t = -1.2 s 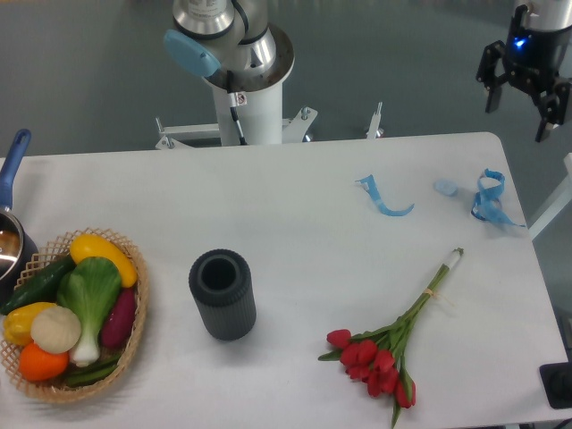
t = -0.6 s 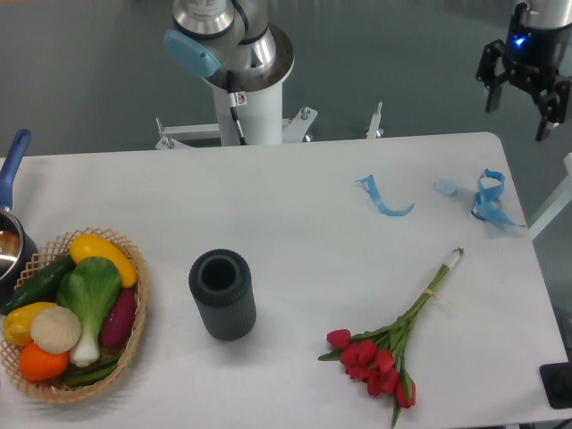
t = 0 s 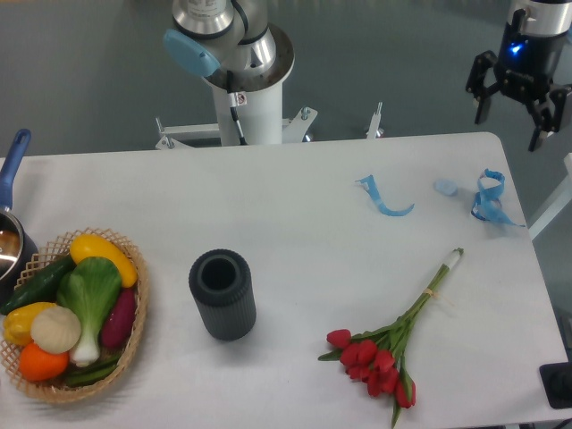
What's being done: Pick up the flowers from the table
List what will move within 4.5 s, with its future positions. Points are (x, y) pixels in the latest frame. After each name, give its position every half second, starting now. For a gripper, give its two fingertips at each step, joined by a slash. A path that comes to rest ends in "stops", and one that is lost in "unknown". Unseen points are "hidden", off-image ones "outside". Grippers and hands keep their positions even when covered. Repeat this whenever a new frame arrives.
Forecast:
bouquet of red tulips: (393, 338) (393, 338) (393, 338) (393, 338) (393, 338) (392, 337) (390, 336) (387, 331) (364, 314) (347, 265)
gripper: (532, 148)/(481, 124) (503, 186)/(453, 161) (497, 239)/(447, 217) (488, 285)/(440, 261) (457, 315)/(413, 287) (428, 328)/(389, 298) (411, 320)/(398, 309) (409, 316)/(407, 314) (381, 292)/(378, 291) (349, 256)/(346, 255)

